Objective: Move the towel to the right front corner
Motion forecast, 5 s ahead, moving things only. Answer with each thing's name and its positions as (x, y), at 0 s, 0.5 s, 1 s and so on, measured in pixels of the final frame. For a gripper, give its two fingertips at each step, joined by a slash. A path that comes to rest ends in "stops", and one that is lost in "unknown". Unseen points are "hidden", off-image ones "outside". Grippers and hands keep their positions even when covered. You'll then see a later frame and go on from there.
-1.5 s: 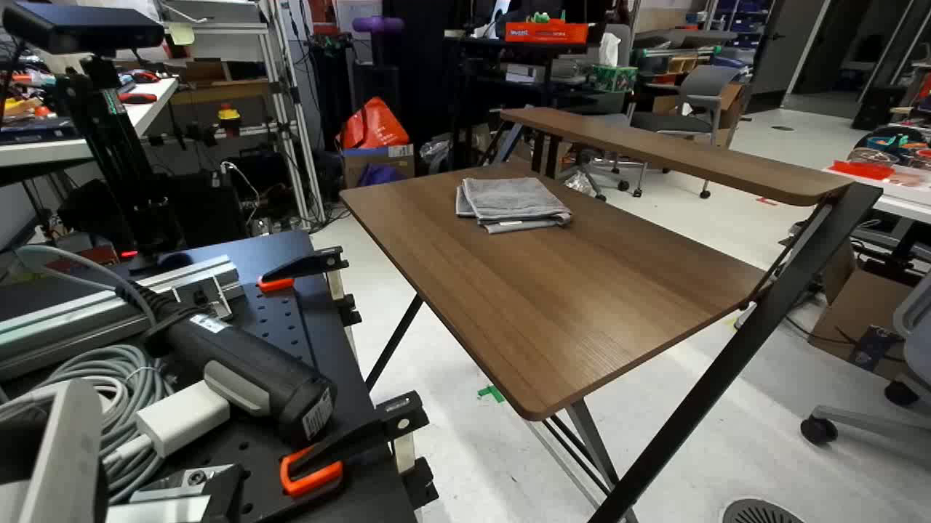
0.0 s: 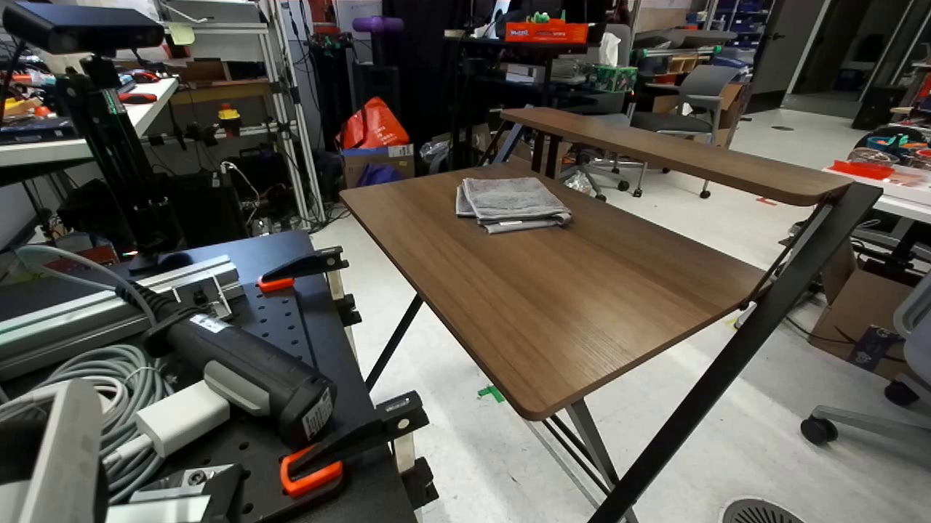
folded gray towel: (511, 202) (511, 202) (511, 202) (511, 202) (511, 202) (511, 202) (511, 202) (511, 202) (511, 203) (516, 211) (523, 231)
gripper: outside outside outside outside outside (466, 93)/(448, 79) (496, 143)/(479, 128) (507, 180)/(492, 165) (504, 204)/(490, 189) (506, 218)/(494, 203) (503, 251)/(500, 231)

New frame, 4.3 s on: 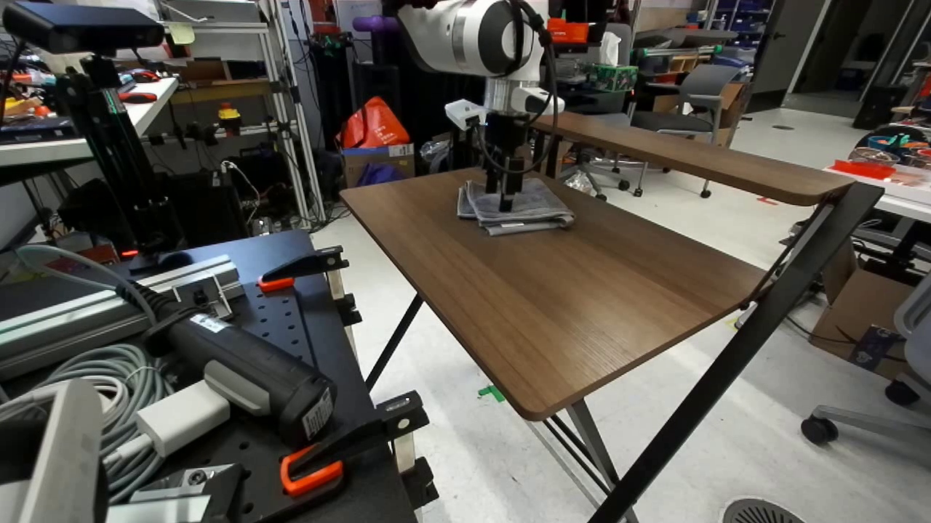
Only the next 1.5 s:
folded gray towel: (514, 206) (522, 221) (527, 254) (517, 299)
gripper: (505, 211)/(492, 196) (504, 243)/(498, 225) (503, 273)/(506, 251) (487, 313)/(499, 287)

